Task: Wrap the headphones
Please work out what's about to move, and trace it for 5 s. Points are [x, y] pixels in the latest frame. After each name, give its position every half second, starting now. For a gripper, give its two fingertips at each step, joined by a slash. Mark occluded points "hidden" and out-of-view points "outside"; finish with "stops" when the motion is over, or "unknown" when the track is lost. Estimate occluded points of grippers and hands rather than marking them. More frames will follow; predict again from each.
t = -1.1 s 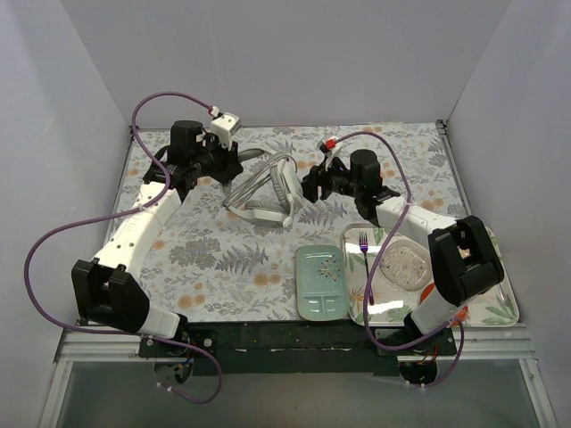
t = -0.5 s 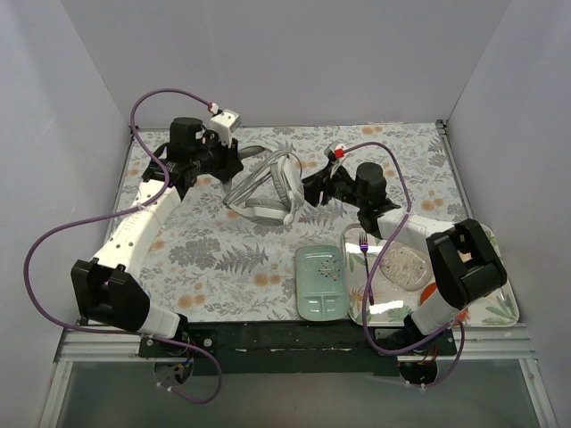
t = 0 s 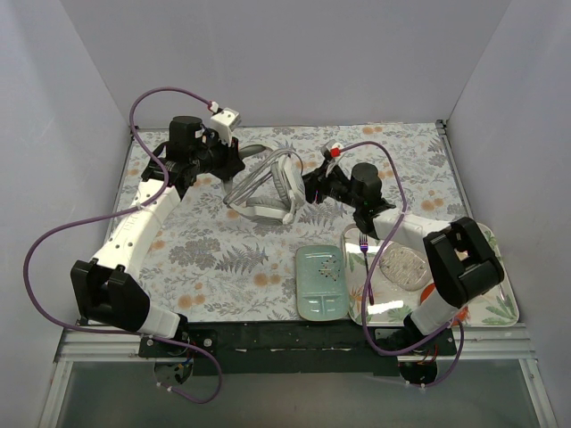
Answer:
grey-white headphones with cable: [264, 185] [270, 173] [263, 180] [252, 185] [249, 192] [245, 188] [242, 180] stops
robot's left gripper: [242, 164]/[246, 166] [243, 164]/[246, 165] [230, 190]/[234, 188] [220, 203]/[224, 201] [219, 212]/[222, 210] [217, 208]/[220, 206] [212, 200]/[215, 198] [211, 196]/[217, 191] [199, 198]/[218, 185] [174, 167]/[207, 163] [173, 201]/[206, 207]
robot's right gripper: [291, 184]/[297, 179] [278, 182]/[279, 181] [264, 199]/[264, 199] [254, 203]/[255, 204] [253, 213]/[254, 214] [257, 225]/[258, 228] [252, 234]/[254, 237] [251, 223]/[253, 225] [262, 209]/[264, 210] [324, 180]/[339, 178] [375, 182]/[404, 184]

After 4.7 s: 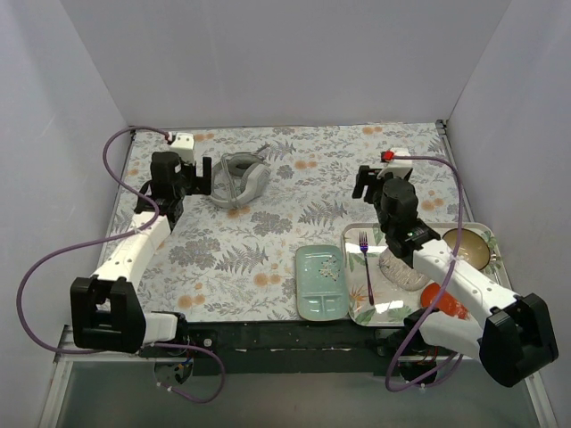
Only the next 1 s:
robot's left gripper: [173, 174]/[207, 177] [172, 217]/[204, 222] [172, 221]/[204, 226]
robot's right gripper: [357, 175]/[384, 175] [376, 185]/[408, 186] [377, 187]/[409, 191]

